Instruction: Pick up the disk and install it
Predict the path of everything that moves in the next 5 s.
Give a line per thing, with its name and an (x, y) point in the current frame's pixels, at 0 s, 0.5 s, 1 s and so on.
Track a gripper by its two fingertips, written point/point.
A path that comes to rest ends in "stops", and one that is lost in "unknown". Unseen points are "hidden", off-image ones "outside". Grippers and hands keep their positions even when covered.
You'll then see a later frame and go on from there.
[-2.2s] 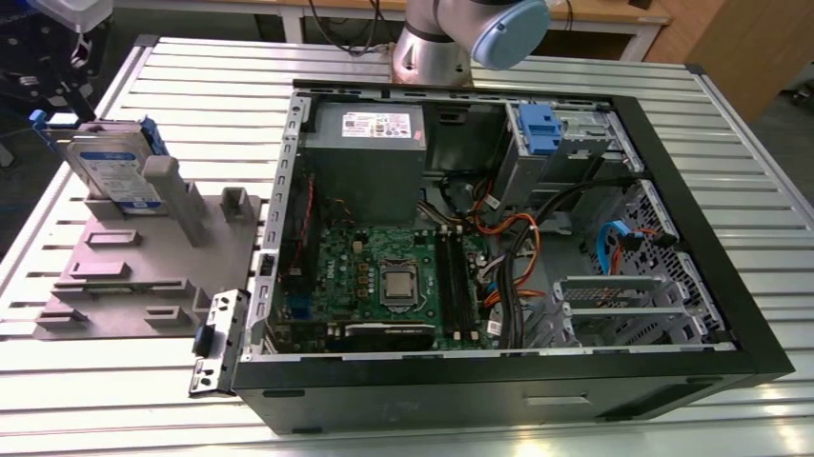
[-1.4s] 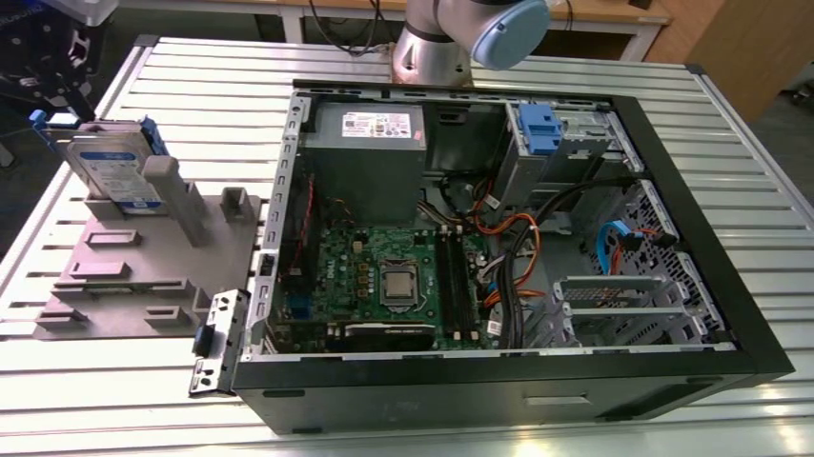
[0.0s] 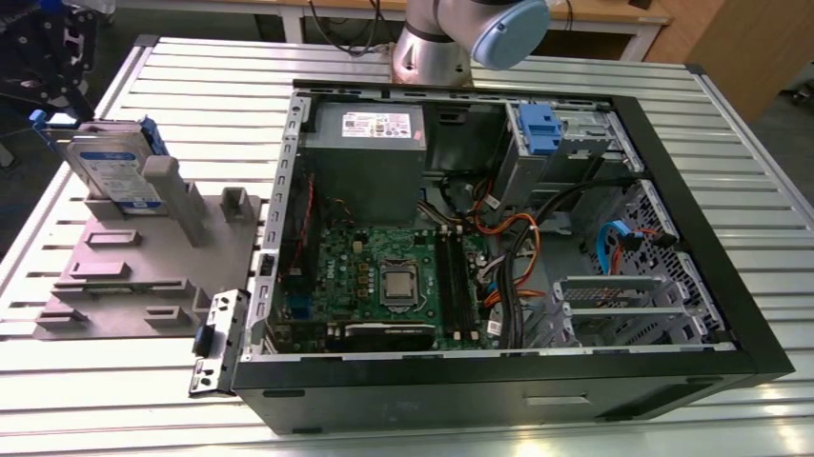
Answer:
gripper: (90, 117)/(89, 117) (89, 117)/(88, 118) (88, 117)/(88, 118) (87, 118)/(87, 118) (87, 118)/(87, 118) (92, 118)/(91, 118) (96, 120)/(96, 120) (101, 121)/(101, 122) stops

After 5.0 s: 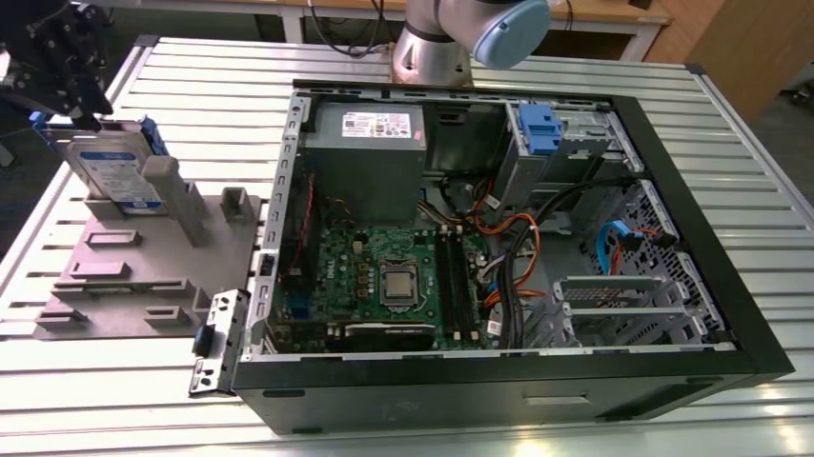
gripper: (106, 118)/(100, 126) (111, 110)/(94, 133) (113, 105)/(90, 135) (112, 106)/(91, 136) (112, 108)/(94, 139) (114, 115)/(99, 146) (117, 121)/(104, 152) (120, 125)/(106, 156) stops

